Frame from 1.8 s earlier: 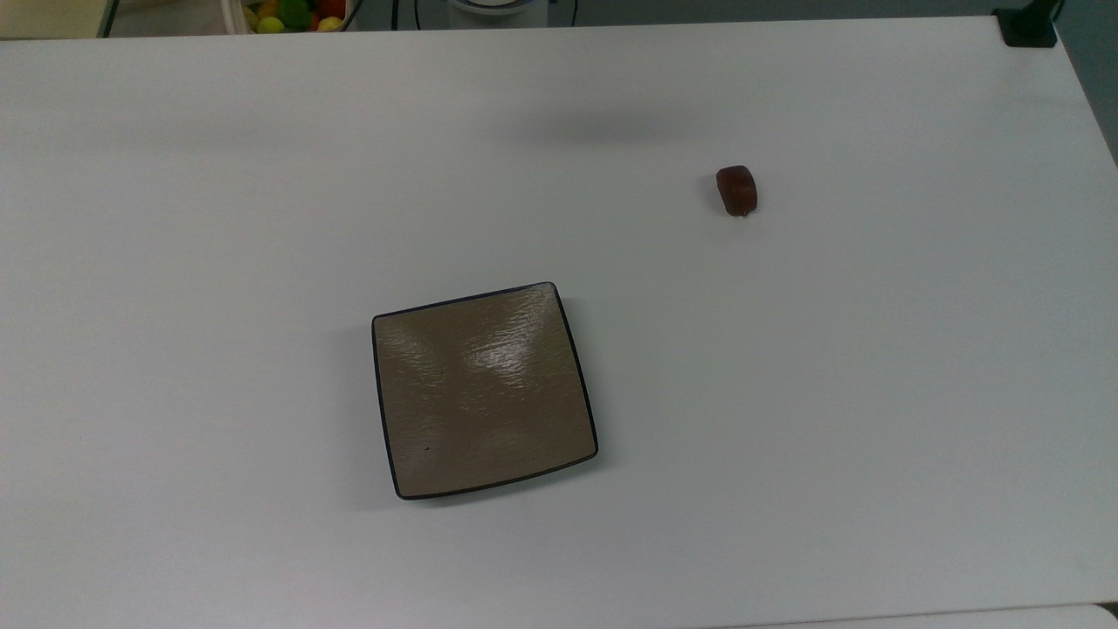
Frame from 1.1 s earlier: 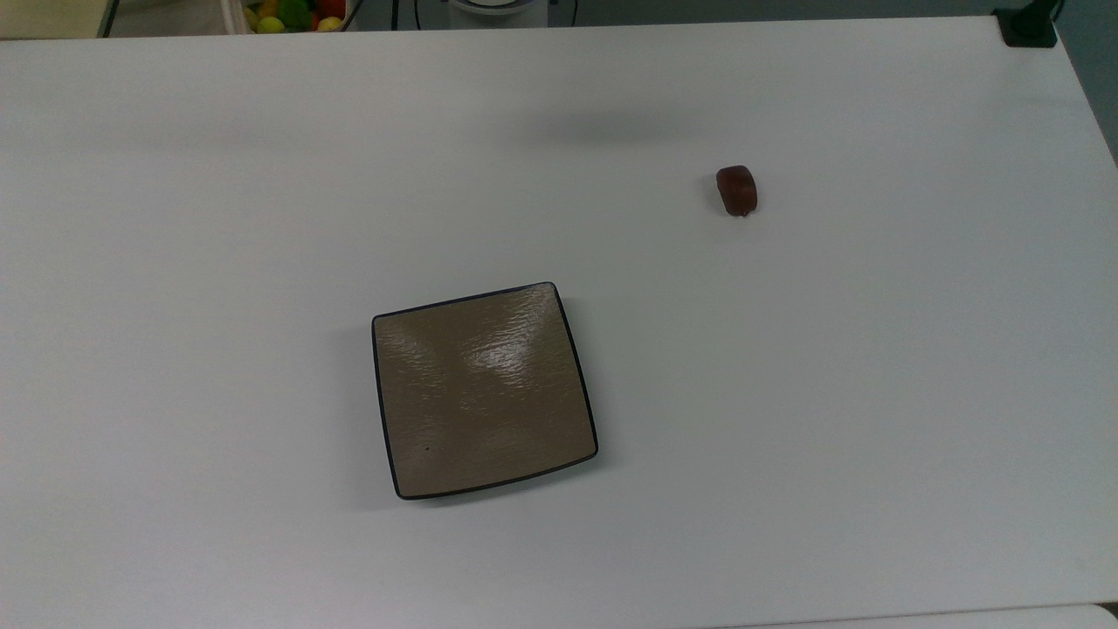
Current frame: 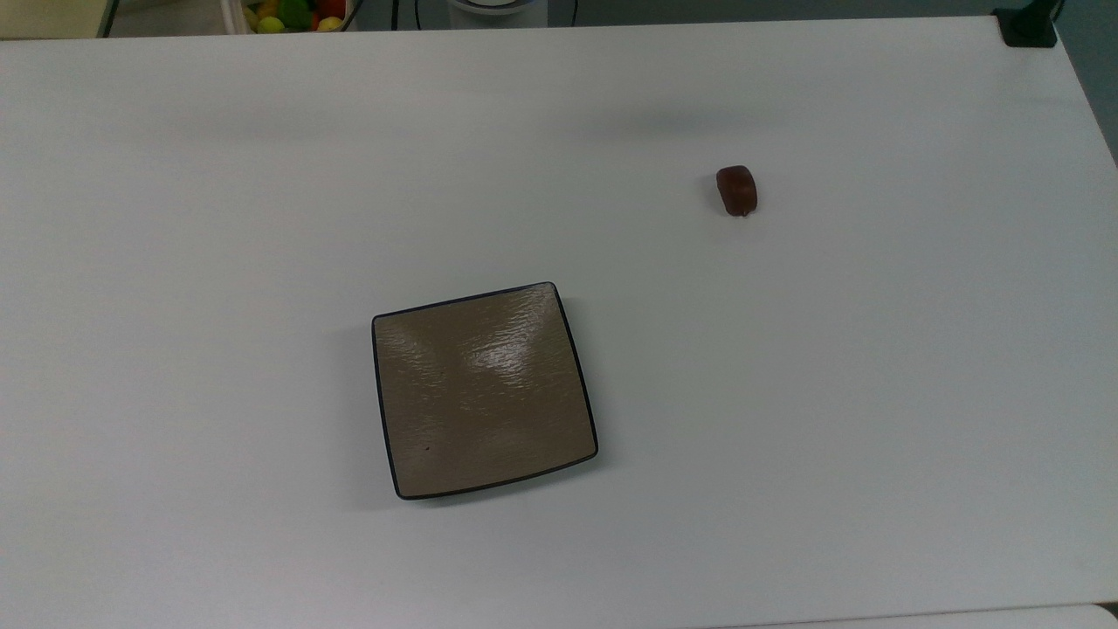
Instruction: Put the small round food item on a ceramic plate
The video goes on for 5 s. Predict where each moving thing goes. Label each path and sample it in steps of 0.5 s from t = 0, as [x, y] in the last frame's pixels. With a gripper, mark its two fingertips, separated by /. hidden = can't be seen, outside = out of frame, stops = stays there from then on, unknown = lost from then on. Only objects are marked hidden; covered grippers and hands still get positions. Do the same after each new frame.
small brown sausage: [737, 190] [737, 190] [737, 190] [737, 190] [737, 190] [737, 190] [737, 190] [737, 191] [730, 193] [731, 186] [704, 136]
gripper: outside outside [699, 45]/[785, 32] [712, 115]/[791, 109] [701, 166]/[774, 162] [702, 182]/[772, 177] [700, 193]/[768, 188] [702, 199]/[760, 193] [716, 201]/[743, 198] [729, 196]/[737, 195] [703, 143]/[713, 142]

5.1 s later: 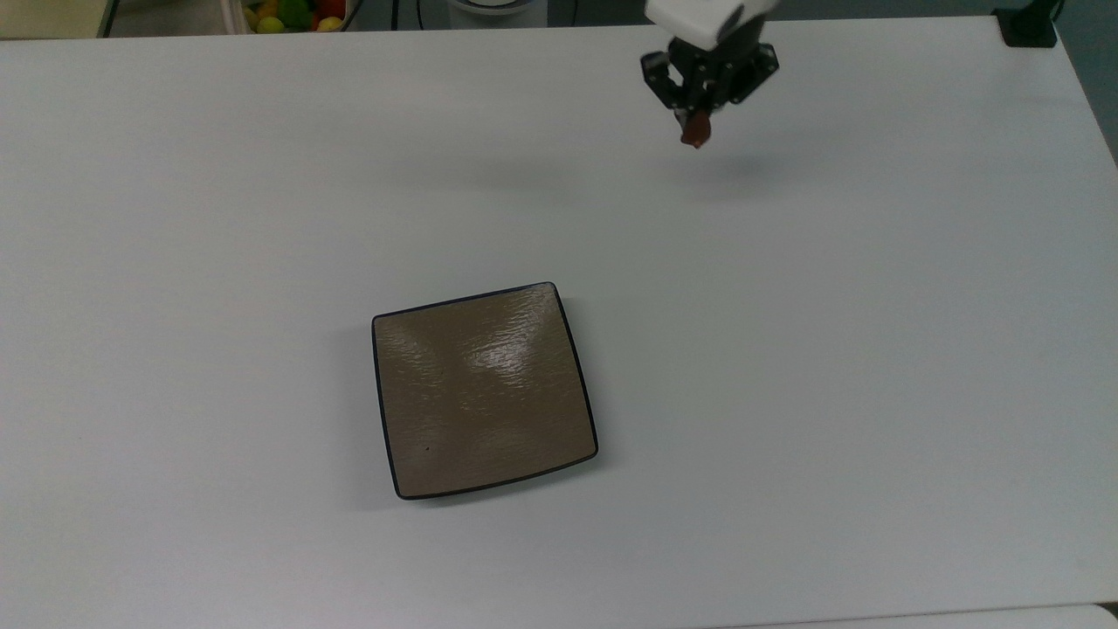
small brown sausage: [697, 124] [606, 89] [537, 108] [480, 210] [460, 324] [466, 369] [479, 394] [479, 405] stops
gripper: [689, 129]/[699, 128] [588, 80]/[598, 78] [532, 104]/[542, 101] [459, 220]/[469, 218] [453, 332]/[463, 330] [461, 376]/[471, 374] [472, 402]/[485, 400] [465, 409]/[508, 402] [444, 407]/[526, 394] [432, 293]/[524, 276] [417, 25]/[518, 6]

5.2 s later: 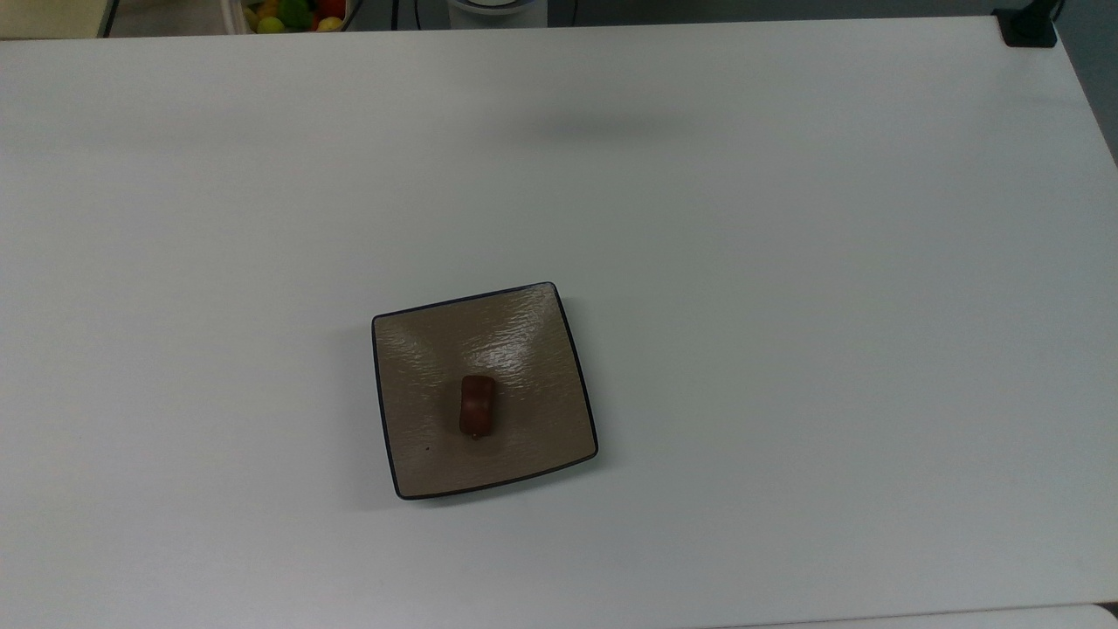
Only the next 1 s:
gripper: outside [475, 2]/outside [477, 7]/outside

